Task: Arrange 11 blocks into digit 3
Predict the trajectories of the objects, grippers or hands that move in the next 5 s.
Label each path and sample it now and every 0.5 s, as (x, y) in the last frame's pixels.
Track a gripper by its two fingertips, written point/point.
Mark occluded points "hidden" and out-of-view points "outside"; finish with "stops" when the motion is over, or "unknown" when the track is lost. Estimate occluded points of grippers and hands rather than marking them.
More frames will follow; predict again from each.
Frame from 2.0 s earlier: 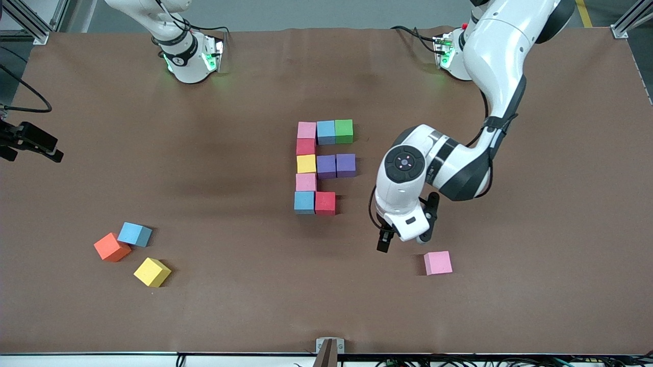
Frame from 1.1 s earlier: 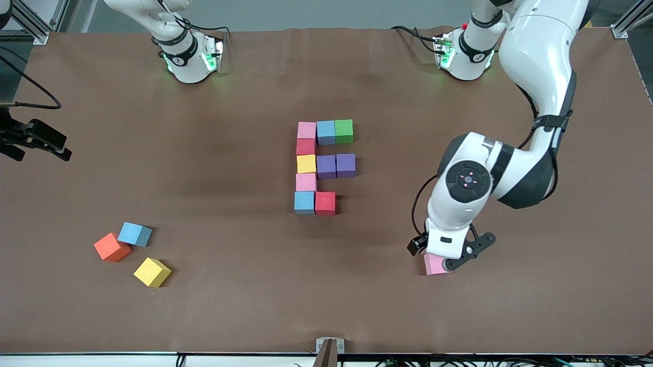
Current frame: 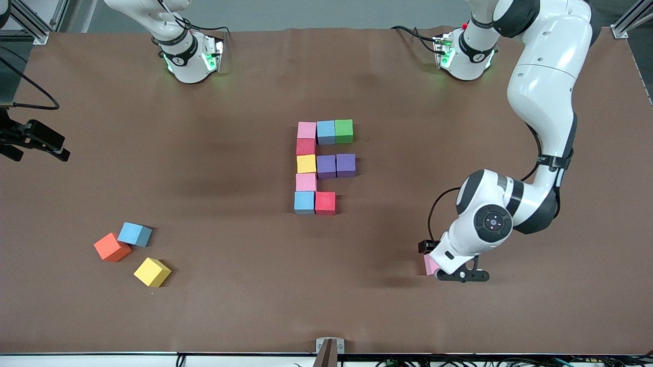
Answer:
pink block: (438, 263) (438, 263) (438, 263) (438, 263) (438, 263) (437, 263) (437, 263) (433, 263) (402, 254) (376, 235) (368, 222)
robot's left gripper: (427, 252)/(456, 253) (428, 263)/(456, 260) (423, 260)/(449, 257) (424, 260)/(450, 258) (428, 270)/(455, 267) (429, 273)/(456, 270) (428, 272)/(449, 269) (427, 273)/(443, 270) (401, 266)/(413, 257) (383, 246)/(391, 232) (375, 232)/(378, 216)

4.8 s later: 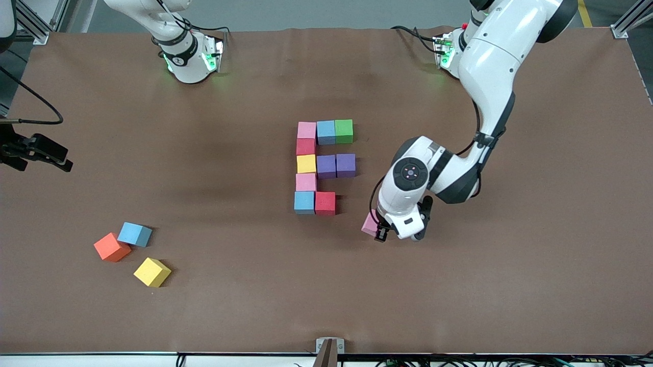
pink block: (373, 225) (360, 216) (355, 211) (352, 208) (349, 205) stops
robot's left gripper: (379, 235)/(384, 220) (367, 225)/(366, 210) (359, 217)/(357, 202) (358, 215)/(356, 201) (355, 212)/(353, 198) (353, 212)/(352, 197) (353, 211)/(351, 197) (353, 215)/(350, 193) (352, 218)/(349, 192) (358, 209)/(363, 182) (393, 221)/(408, 193)

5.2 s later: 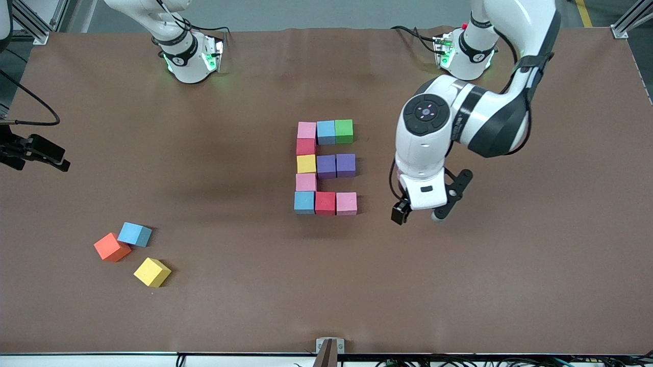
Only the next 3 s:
robot's left gripper: (403, 220)/(422, 193) (442, 216)/(468, 192) (485, 200)/(521, 186) (526, 159)/(570, 154) (517, 134)/(560, 131) (537, 117)/(580, 116) (521, 114)/(565, 114)
robot's right gripper: (25, 167)/(67, 168) (26, 167)/(68, 168) (27, 167)/(68, 168) (27, 167)/(68, 168) (20, 169)/(62, 171) (22, 163)/(64, 165) (27, 152)/(68, 154)

